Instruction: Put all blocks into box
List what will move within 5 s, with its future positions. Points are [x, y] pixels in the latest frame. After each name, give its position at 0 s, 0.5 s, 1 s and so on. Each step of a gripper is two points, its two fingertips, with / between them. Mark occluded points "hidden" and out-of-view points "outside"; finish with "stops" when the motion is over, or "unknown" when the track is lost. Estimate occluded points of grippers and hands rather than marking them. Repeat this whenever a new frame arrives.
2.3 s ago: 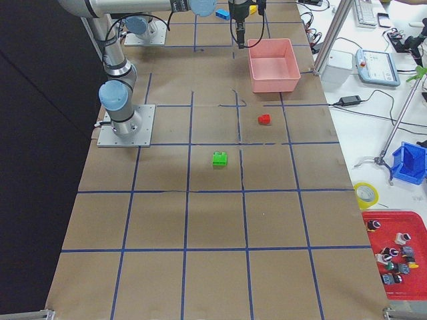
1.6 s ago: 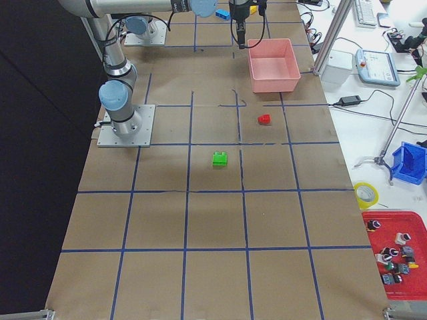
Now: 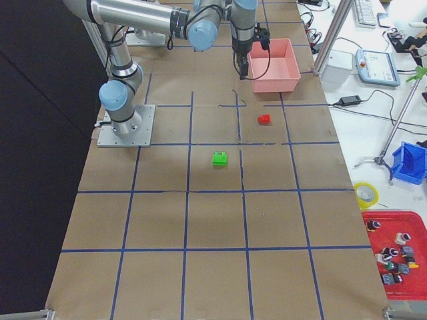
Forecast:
blue block: hidden [223, 14] [223, 14] [223, 14] [223, 14] [223, 14] [223, 13] hidden hidden hidden [286, 25]
robot's left gripper: outside outside outside/[223, 0] [232, 10]/[224, 14] [229, 14]/[221, 19] [229, 15]/[221, 19] [230, 13]/[224, 16] outside outside outside [287, 12]/[290, 16]
robot's right gripper: [239, 66]/[242, 81] [236, 105]/[238, 122] [231, 131]/[232, 148] [225, 141]/[224, 158] [224, 146]/[224, 163] [222, 149]/[221, 165] [219, 152]/[218, 168] [219, 152]/[218, 168] [219, 153]/[217, 168] [218, 156]/[217, 166] [224, 156]/[223, 167]

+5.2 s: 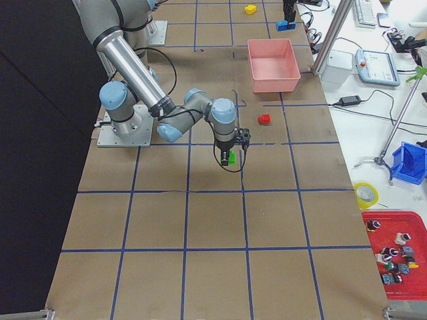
green block: [228, 158] [239, 139] [248, 117] [254, 87] [261, 58] [262, 48] [260, 56] [258, 64] [257, 67] [257, 67] hidden
blue block: [286, 25] [279, 48] [275, 65] stops
robot's left gripper: [286, 25]/[289, 31] [282, 48]/[285, 54] [277, 40]/[281, 49] [276, 3]/[280, 12] outside outside outside outside outside [249, 5]/[259, 9] [246, 7]/[256, 12]
robot's right gripper: [226, 154]/[226, 165] [236, 143]/[237, 155] [245, 114]/[249, 125] [245, 81]/[249, 92] [250, 49]/[256, 59] [267, 40]/[275, 47] [268, 44]/[276, 51] [265, 36]/[276, 47] [261, 42]/[271, 54] [262, 69]/[269, 82] [263, 90]/[265, 104]

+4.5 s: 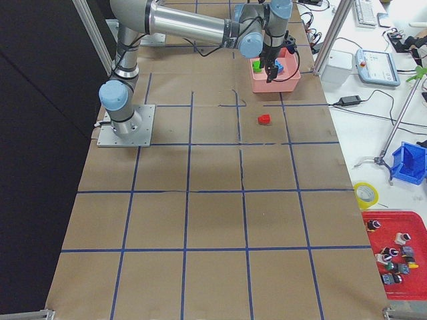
red block: [264, 119] [264, 119] [264, 119] [264, 119] [264, 119] [263, 115] [262, 111] [258, 104] [248, 96] [238, 87] [236, 70]
yellow block: hidden hidden [250, 9] [250, 9] [251, 7] hidden hidden hidden hidden [282, 42] [278, 51]
robot's left gripper: [249, 5]/[259, 9] [245, 7]/[256, 12] [244, 9]/[254, 13] [246, 11]/[253, 13] [248, 10]/[254, 12] outside outside [274, 7]/[277, 12] [279, 30]/[281, 36] [280, 40]/[281, 46] [279, 28]/[281, 37]
robot's right gripper: [262, 69]/[268, 82] [263, 90]/[265, 104] [263, 104]/[264, 117] [264, 111]/[264, 123] [264, 113]/[264, 126] [264, 117]/[264, 125] [265, 115]/[265, 120] [256, 101]/[256, 106] [245, 96]/[245, 100] [239, 87]/[239, 91] [236, 72]/[235, 76]

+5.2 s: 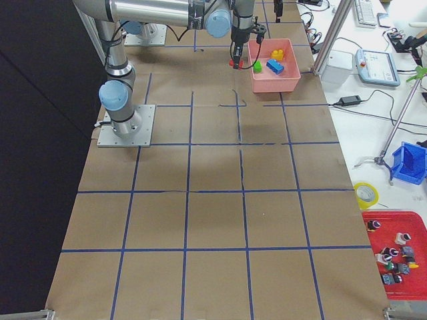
red block: [236, 64] [255, 51] [260, 59] [264, 67] [265, 78] stops
robot's left gripper: [276, 16]/[278, 25] outside/[260, 3] outside outside stops
robot's right gripper: [237, 65]/[236, 69] [256, 52]/[256, 57] [272, 44]/[273, 49] [270, 39]/[272, 52] [270, 39]/[272, 52] [263, 40]/[265, 52] [234, 31]/[237, 43] [212, 32]/[213, 43] [210, 41]/[210, 53] stops

